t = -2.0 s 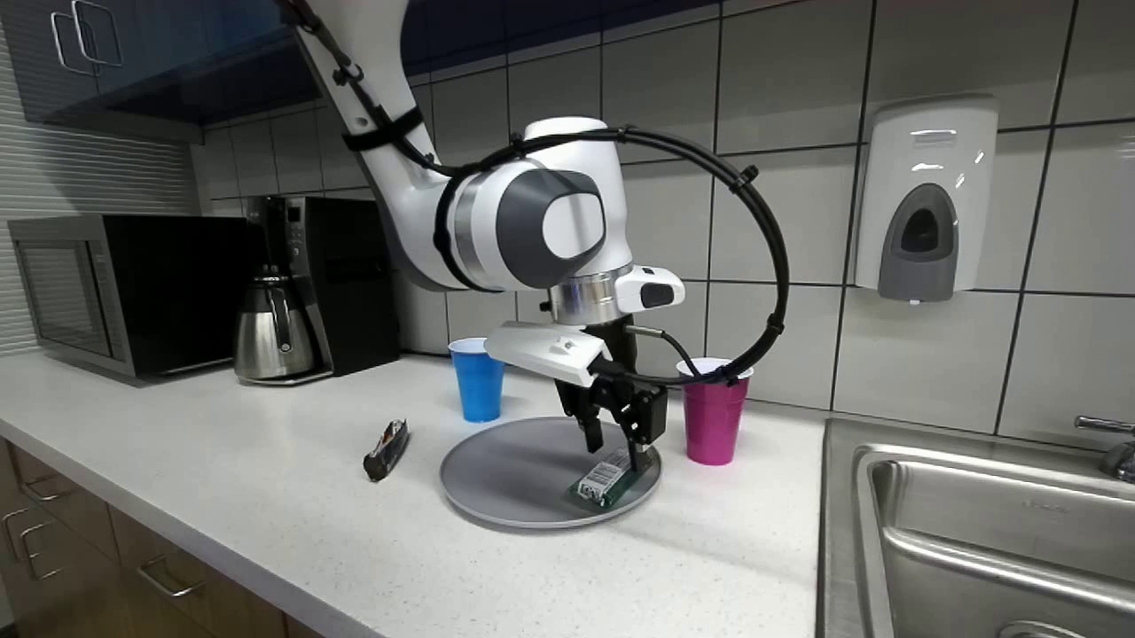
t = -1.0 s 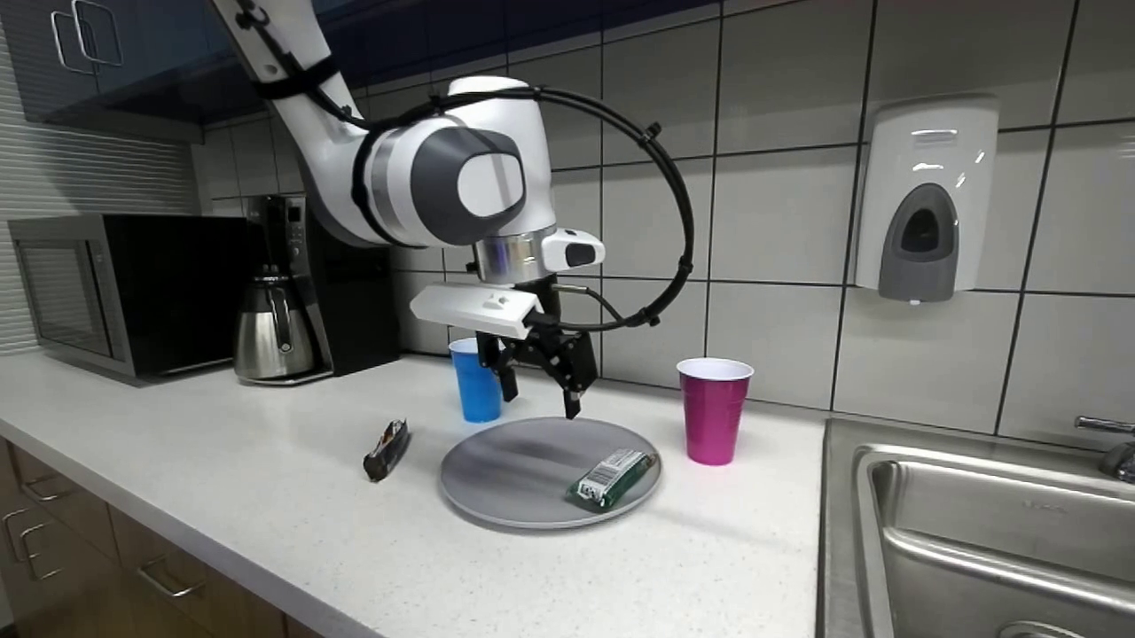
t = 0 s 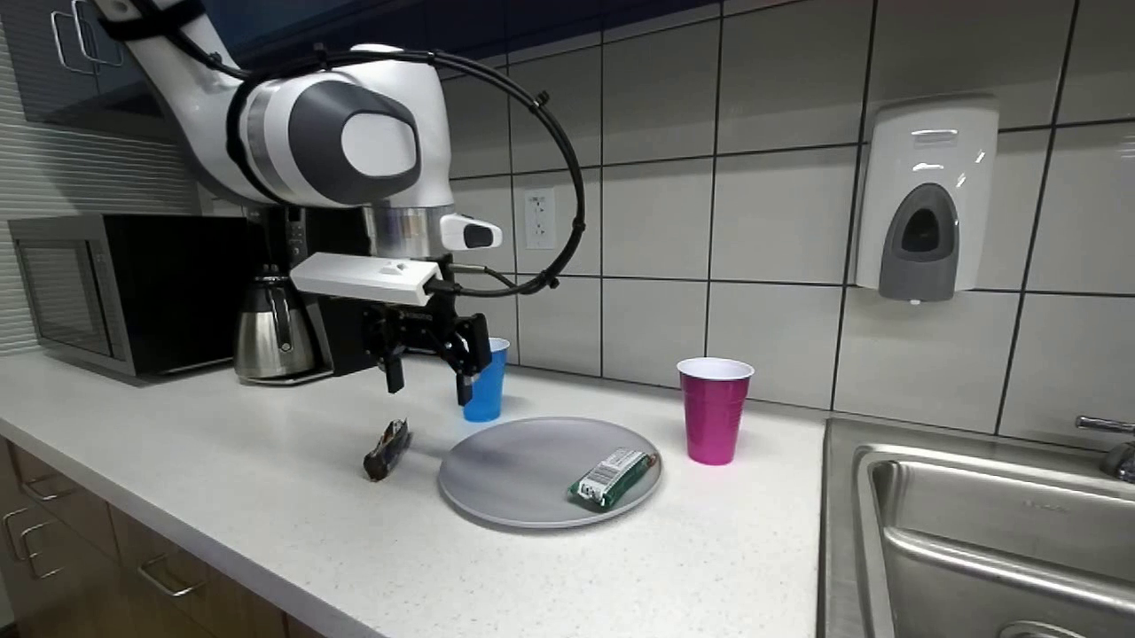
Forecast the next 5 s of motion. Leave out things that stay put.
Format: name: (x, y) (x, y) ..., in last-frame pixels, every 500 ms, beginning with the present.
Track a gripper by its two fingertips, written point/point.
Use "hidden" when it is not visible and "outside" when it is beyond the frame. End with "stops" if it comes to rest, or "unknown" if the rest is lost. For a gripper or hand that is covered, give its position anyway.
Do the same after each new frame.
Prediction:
gripper: (463, 399)/(398, 390) (426, 397)/(357, 391) (410, 404)/(338, 401) (407, 421)/(334, 420) (407, 433)/(333, 436) (413, 442)/(339, 450) (423, 436)/(352, 446) (424, 436)/(355, 445) (421, 437)/(352, 445) (415, 443)/(354, 449) (396, 452)/(373, 454)

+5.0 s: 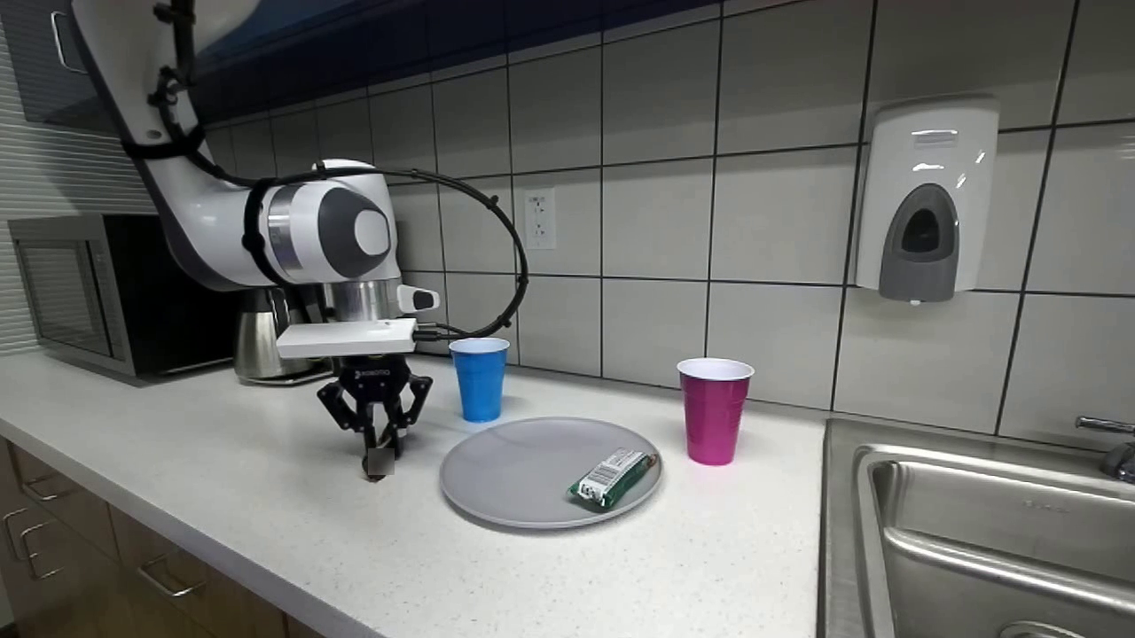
dark brown wrapped snack bar: (383, 450) (390, 439) (410, 424) (438, 415) (468, 417) (492, 422) (509, 427) (524, 454) (527, 457) stops
gripper: (396, 452)/(373, 454) (399, 439)/(382, 441) (413, 423)/(398, 424) (449, 415)/(436, 416) (481, 418)/(468, 418) (501, 422)/(489, 422) (518, 430)/(506, 429) (532, 455)/(520, 453) (549, 456)/(518, 449) (566, 433)/(509, 423) (556, 407)/(499, 398)

